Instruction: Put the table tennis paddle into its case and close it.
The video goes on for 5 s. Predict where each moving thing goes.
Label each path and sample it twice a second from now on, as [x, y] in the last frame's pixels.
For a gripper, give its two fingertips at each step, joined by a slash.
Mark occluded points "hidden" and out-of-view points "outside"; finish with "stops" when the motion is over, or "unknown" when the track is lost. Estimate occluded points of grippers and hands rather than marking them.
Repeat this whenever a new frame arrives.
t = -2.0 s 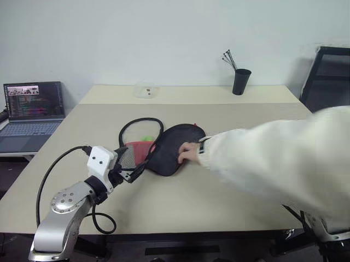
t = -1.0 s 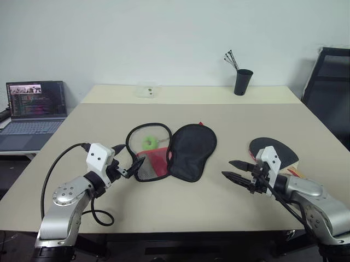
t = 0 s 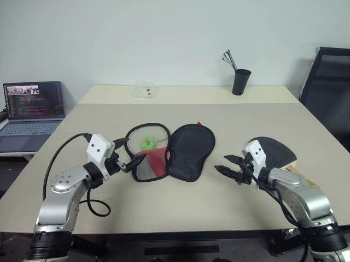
black and red paddle case: [170, 152] [170, 152] [170, 151] [173, 153] [180, 160] [184, 158] [190, 154] stops
green zipper pull ring: [148, 144] [148, 144] [148, 144] [149, 144] [153, 144] [157, 143] [162, 143] stops
left gripper: [129, 139]/[147, 153] [133, 137]/[149, 152] [135, 137]/[151, 153] [140, 137]/[156, 153] [154, 132]/[169, 148] [159, 131]/[174, 149] [163, 131]/[176, 149] [168, 134]/[180, 152] [179, 144]/[186, 166] [180, 147]/[186, 170] [179, 148]/[185, 171]
right gripper: [223, 157]/[214, 166] [215, 154]/[206, 163] [202, 157]/[200, 162] [200, 160]/[201, 164] [208, 169]/[209, 172] [212, 164]/[214, 168] [217, 159]/[219, 162] [243, 148]/[242, 151] [280, 157]/[273, 163] [289, 162]/[281, 169] [297, 165]/[283, 175]

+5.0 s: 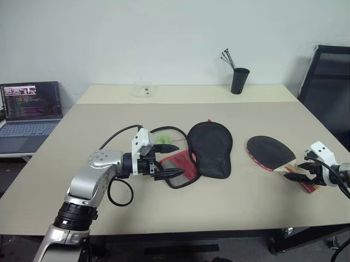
table tennis paddle: [277, 159] [275, 158] [265, 146] [228, 140] [210, 138] [208, 140] [206, 143] [206, 143] [206, 144] [207, 144] [210, 144]
black and red paddle case: [191, 153] [189, 153] [185, 154] [185, 154] [186, 153] [185, 153] [184, 153] [184, 153] [184, 153] [185, 153] [195, 149]
left gripper: [179, 148]/[185, 171] [179, 148]/[185, 171] [176, 153]/[183, 175] [174, 153]/[182, 175] [174, 153]/[182, 175] [174, 154]/[182, 175] [174, 154]/[182, 175] [167, 153]/[177, 173] [152, 154]/[164, 171] [147, 161]/[153, 169] [170, 149]/[171, 151]
right gripper: [297, 165]/[283, 175] [295, 166]/[283, 173] [282, 156]/[273, 160] [240, 150]/[231, 154] [220, 148]/[212, 153] [218, 151]/[210, 155] [217, 153]/[207, 157] [216, 147]/[204, 153] [221, 144]/[207, 154] [220, 144]/[211, 163] [227, 144]/[216, 162]

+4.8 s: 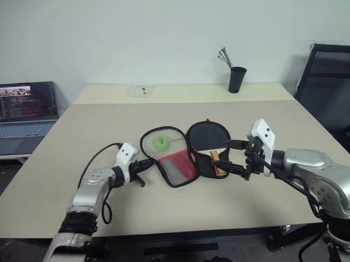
table tennis paddle: [209, 144] [211, 144] [209, 144] [208, 144] [205, 144] [201, 144] [187, 148] [174, 162] [173, 171] [174, 174] [175, 174]
black and red paddle case: [187, 153] [207, 143] [207, 146] [207, 148] [205, 148] [200, 148] [186, 153] [174, 169] [172, 180] [173, 183] [174, 183]
green zipper pull ring: [162, 143] hidden hidden [160, 142] [158, 143] [154, 144] [149, 144] [143, 146] stops
left gripper: [153, 160]/[154, 162] [195, 133]/[197, 135] [183, 138]/[185, 140] [171, 141]/[172, 143] [166, 140]/[167, 142] [161, 144]/[163, 145] [153, 158]/[155, 159] [149, 170]/[151, 172] [149, 173]/[150, 175] [149, 171]/[151, 174] [144, 165]/[149, 169]
right gripper: [221, 144]/[211, 163] [237, 145]/[224, 162] [238, 144]/[223, 155] [238, 145]/[222, 150] [229, 148]/[215, 153] [215, 152]/[209, 155] [195, 159]/[194, 162] [182, 174]/[181, 177] [181, 185]/[181, 188] [184, 189]/[184, 192] [183, 184]/[182, 189]

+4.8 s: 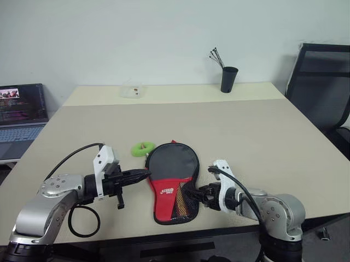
green zipper pull ring: [143, 149] [144, 149] [145, 149] [144, 148] [142, 147] [144, 143] [158, 135] [189, 136] [224, 152] [222, 152] [215, 151]
left gripper: [150, 171]/[151, 174] [136, 157]/[145, 161] [123, 143]/[138, 149] [130, 143]/[142, 148] [141, 147]/[146, 150] [145, 144]/[149, 147] [159, 135]/[162, 138] [189, 134]/[191, 139] [223, 149]/[225, 156] [217, 142]/[223, 153] [195, 126]/[203, 132]
right gripper: [185, 190]/[186, 193] [180, 174]/[175, 184] [175, 158]/[164, 174] [174, 155]/[161, 172] [174, 155]/[160, 172] [170, 163]/[158, 178] [168, 171]/[157, 184] [169, 171]/[158, 184] [171, 171]/[160, 184] [169, 172]/[159, 184] [168, 170]/[158, 183]

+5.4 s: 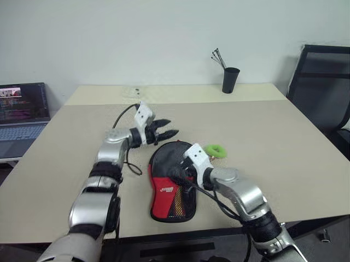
table tennis paddle: [176, 172] [177, 172] [176, 172] [176, 172] [176, 173] [178, 174] [180, 174] [183, 176] [186, 180] stops
black and red paddle case: [174, 181] [176, 181] [174, 181] [174, 181] [175, 181] [177, 182] [179, 182] [182, 184] [184, 188] stops
green zipper pull ring: [215, 151] hidden [215, 151] [218, 149] [219, 152] [224, 164] [220, 183] [217, 199] [215, 213] [212, 227] [208, 235]
left gripper: [171, 121]/[179, 131] [173, 142]/[178, 150] [184, 155]/[186, 157] [185, 158]/[187, 159] [189, 166]/[191, 169] [191, 169]/[192, 171] [194, 170]/[195, 173] [196, 171]/[198, 173] [197, 171]/[199, 173] [198, 171]/[199, 173] [200, 171]/[202, 173]
right gripper: [179, 163]/[168, 177] [203, 146]/[190, 160] [214, 143]/[205, 149] [215, 146]/[209, 151] [216, 149]/[212, 152] [220, 160]/[216, 164] [217, 178]/[213, 183] [215, 194]/[210, 199] [214, 208]/[208, 215] [210, 222]/[203, 231] [205, 228]/[198, 238]

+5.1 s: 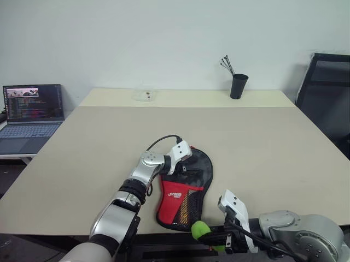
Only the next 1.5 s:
left gripper: [201, 171]/[202, 173] [198, 168]/[200, 173] [172, 161]/[178, 175] [144, 162]/[153, 174]
right gripper: [205, 229]/[197, 239] [211, 212]/[202, 233] [221, 170]/[211, 182] [226, 158]/[218, 171]

